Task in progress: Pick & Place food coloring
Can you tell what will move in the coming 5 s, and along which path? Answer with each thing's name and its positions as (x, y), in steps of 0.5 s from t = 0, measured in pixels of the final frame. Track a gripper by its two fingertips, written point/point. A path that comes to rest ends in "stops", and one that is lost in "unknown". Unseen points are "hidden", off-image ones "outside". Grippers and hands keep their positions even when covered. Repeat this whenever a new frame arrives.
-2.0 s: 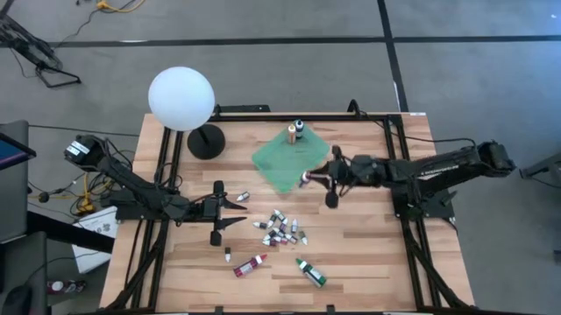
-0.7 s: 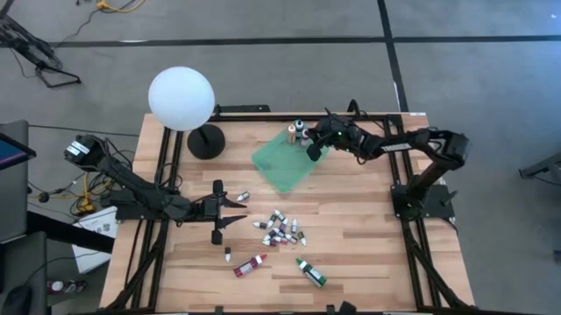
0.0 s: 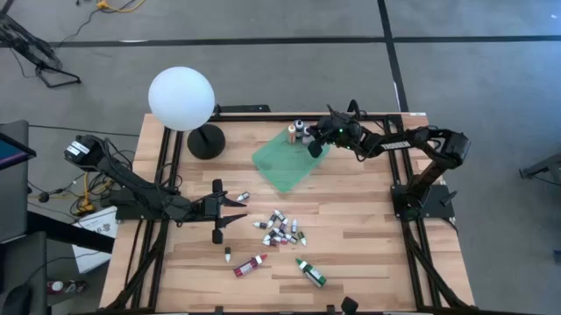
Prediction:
robot's left gripper: (247, 207)/(247, 214) (247, 207)/(247, 214) (247, 207)/(247, 214) (247, 207)/(247, 214) (247, 207)/(247, 214) (247, 207)/(247, 214) (247, 207)/(247, 214) (247, 213)/(247, 220) (254, 220)/(253, 227) (264, 239)/(265, 246) (268, 252)/(268, 259)
robot's right gripper: (307, 129)/(308, 128) (307, 130)/(308, 128) (306, 131)/(307, 129) (307, 132)/(310, 128) (307, 131)/(310, 127) (308, 132)/(311, 128) (313, 131)/(316, 127) (310, 171)/(310, 166) (313, 201)/(312, 195) (318, 203)/(317, 198) (319, 205)/(318, 200)

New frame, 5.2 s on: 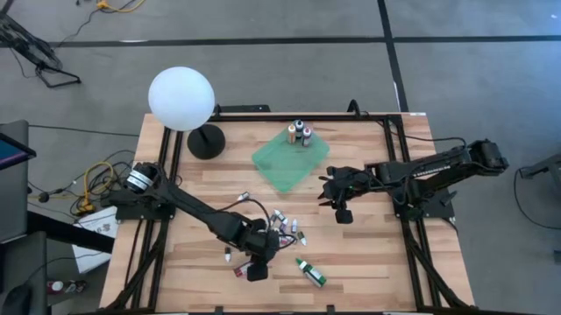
red food coloring bottle: (249, 265) (249, 265) (249, 265) (248, 265) (245, 263) (242, 260) (240, 257) (241, 256) (242, 254) (252, 242) (262, 227)
robot's left gripper: (267, 253)/(267, 260) (267, 251)/(268, 257) (265, 252)/(265, 258) (264, 252)/(265, 259) (262, 254)/(262, 260) (256, 250)/(257, 256) (254, 248)/(254, 253) (254, 249)/(254, 251) (259, 248)/(259, 250) (275, 240)/(275, 242) (285, 218)/(285, 220)

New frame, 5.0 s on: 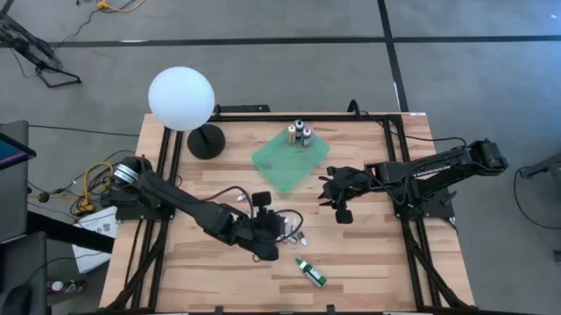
red food coloring bottle: (262, 227) (268, 210) (275, 192) (277, 174) (276, 164) (275, 159) (278, 154) (281, 148) (284, 143) stops
robot's left gripper: (285, 218)/(285, 220) (294, 200)/(295, 202) (296, 184)/(296, 186) (283, 164)/(284, 166) (271, 153)/(272, 154) (271, 149)/(272, 150) (282, 146)/(283, 148) (286, 139)/(287, 141) (284, 134)/(285, 136) stops

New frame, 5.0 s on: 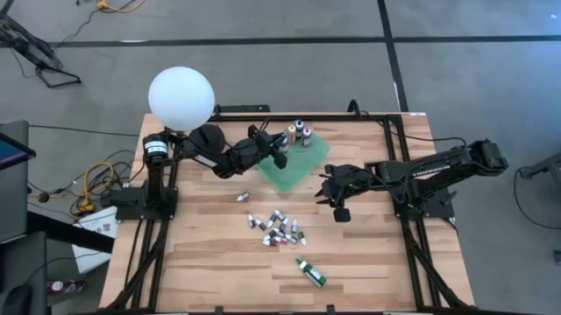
robot's left gripper: (284, 135)/(285, 136) (286, 136)/(287, 137) (284, 132)/(285, 133) (284, 131)/(285, 132) (283, 130)/(286, 132) (284, 130)/(288, 133) (284, 130)/(289, 134) (285, 130)/(290, 135) (285, 125)/(290, 131) (285, 137)/(290, 145) (268, 179)/(269, 189)

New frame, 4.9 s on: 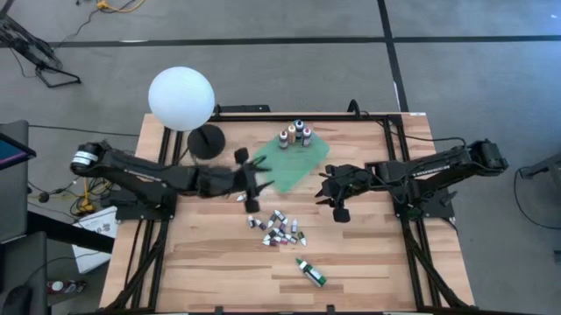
green food coloring bottle: (311, 273) (311, 273) (311, 273) (311, 273) (311, 273) (311, 273) (311, 273) (311, 273) (313, 272) (323, 267) (334, 261)
robot's left gripper: (272, 171)/(274, 181) (251, 199)/(252, 209) (246, 214)/(246, 224) stops
robot's right gripper: (316, 203)/(315, 198) (315, 210)/(314, 205) (318, 235)/(317, 230) (308, 254)/(307, 248) (299, 264)/(300, 258) (301, 265)/(303, 257) (301, 266)/(304, 256) (300, 267)/(302, 257) (300, 269)/(302, 258) (305, 268)/(307, 258) (316, 265)/(316, 257)

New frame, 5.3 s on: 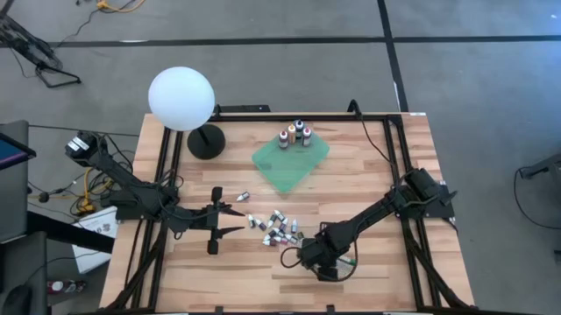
robot's right gripper: (325, 259)/(326, 252) (330, 255)/(330, 248) (332, 253)/(333, 243) (333, 258)/(334, 245) (335, 257)/(336, 244) (336, 257)/(339, 244) stops

